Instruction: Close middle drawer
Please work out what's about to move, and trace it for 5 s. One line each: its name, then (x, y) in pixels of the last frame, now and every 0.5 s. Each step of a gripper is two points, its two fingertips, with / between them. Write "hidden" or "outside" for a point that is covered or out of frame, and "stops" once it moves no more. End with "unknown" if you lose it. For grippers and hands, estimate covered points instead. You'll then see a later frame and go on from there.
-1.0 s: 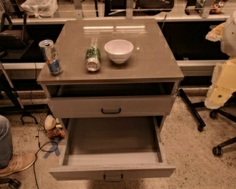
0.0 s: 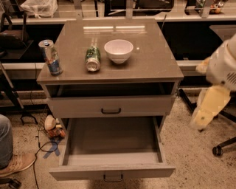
gray drawer with black handle: (112, 146) (112, 146) (112, 146) (112, 146) (112, 146) (112, 146) (112, 146) (112, 145) (112, 142) (112, 139) (112, 133)
robot gripper: (196, 127)/(197, 69) (172, 159)/(178, 110) (164, 172)/(174, 124) (161, 176)/(172, 130) (152, 181)/(165, 143) (146, 184)/(159, 155) (148, 179)/(157, 159) (147, 178)/(155, 160) (147, 176)/(155, 159) (147, 172)/(154, 157) (146, 163)/(152, 149)

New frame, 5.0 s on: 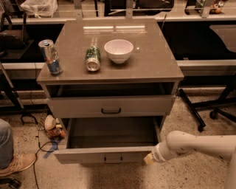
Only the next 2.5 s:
gray drawer with black handle: (112, 133) (112, 126) (112, 121) (112, 119) (112, 116) (112, 116)
robot gripper: (146, 163)/(152, 149) (144, 156)/(151, 143) (143, 145)/(150, 134) (141, 141)/(149, 131) (142, 140)/(149, 131) (145, 138)/(151, 131)

